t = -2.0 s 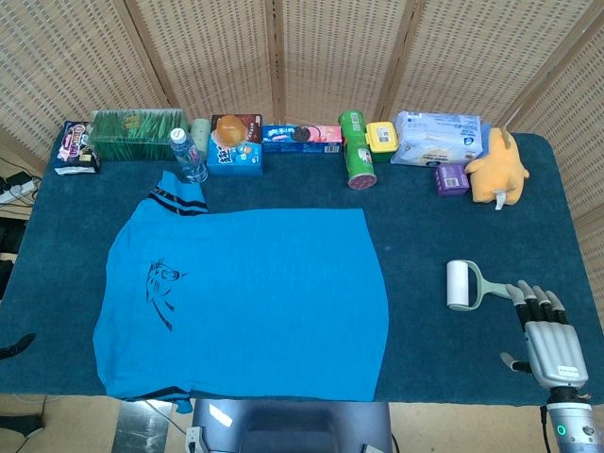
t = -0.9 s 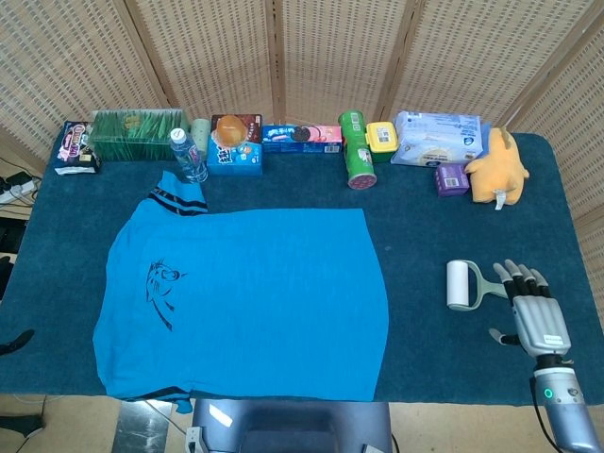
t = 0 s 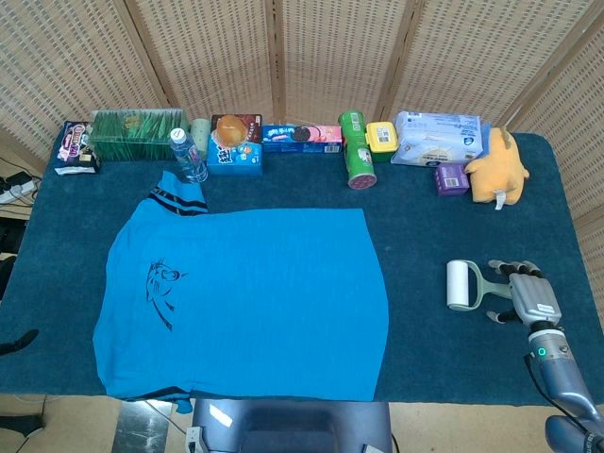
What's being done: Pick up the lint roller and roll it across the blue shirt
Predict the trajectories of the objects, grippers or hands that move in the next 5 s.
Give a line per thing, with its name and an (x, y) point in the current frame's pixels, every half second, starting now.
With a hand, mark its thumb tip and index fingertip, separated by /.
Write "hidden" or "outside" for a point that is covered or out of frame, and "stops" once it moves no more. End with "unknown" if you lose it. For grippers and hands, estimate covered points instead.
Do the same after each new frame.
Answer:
lint roller with pale green handle: (491, 288) (491, 288) (489, 293) (488, 293) (487, 294) (485, 294) (481, 294) (478, 293) (474, 290) (468, 287) (465, 287)
right robot hand: (489, 313)/(491, 263) (487, 308)/(485, 275) (487, 308)/(490, 280) (486, 308)/(489, 282) (488, 307)/(489, 283) (489, 306)/(487, 283) (485, 307)/(484, 284) (482, 307)/(478, 284) (479, 303)/(474, 282) (475, 299)/(470, 279) (472, 299)/(466, 280)

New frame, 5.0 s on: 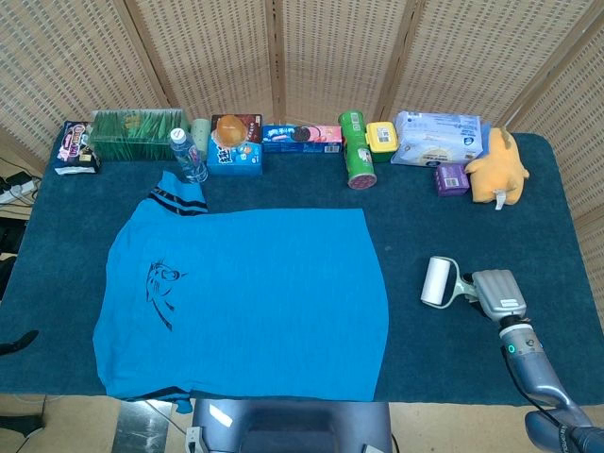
lint roller with pale green handle: (465, 287) (462, 288) (451, 288) (423, 283) (394, 283) (369, 290) (350, 294) (351, 293) (380, 288) (376, 288) (333, 291)
right robot hand: (472, 299)/(466, 280) (468, 299)/(462, 280) (456, 301)/(452, 282) (429, 296)/(425, 276) (399, 295)/(394, 275) (371, 301)/(365, 281) (347, 303)/(342, 284) (346, 301)/(341, 282) (372, 296)/(366, 277) (366, 294)/(360, 275) (322, 298)/(317, 279)

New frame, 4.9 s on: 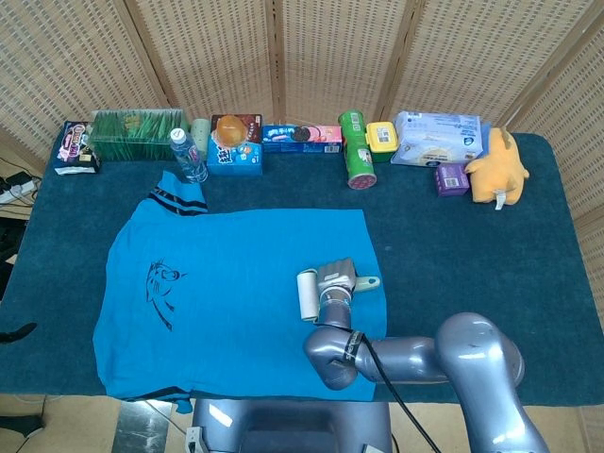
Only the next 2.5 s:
lint roller with pale green handle: (338, 291) (314, 294) (348, 290) (404, 283) (426, 272) (444, 273)
left robot hand: (35, 325)/(14, 250) (35, 326)/(14, 250) (35, 326)/(14, 250) (37, 327)/(18, 251) (41, 327)/(24, 253) (43, 329)/(27, 255)
right robot hand: (327, 297)/(322, 278) (302, 301)/(297, 283) (334, 294)/(329, 277) (388, 287)/(383, 269) (415, 276)/(412, 253) (433, 268)/(428, 226)

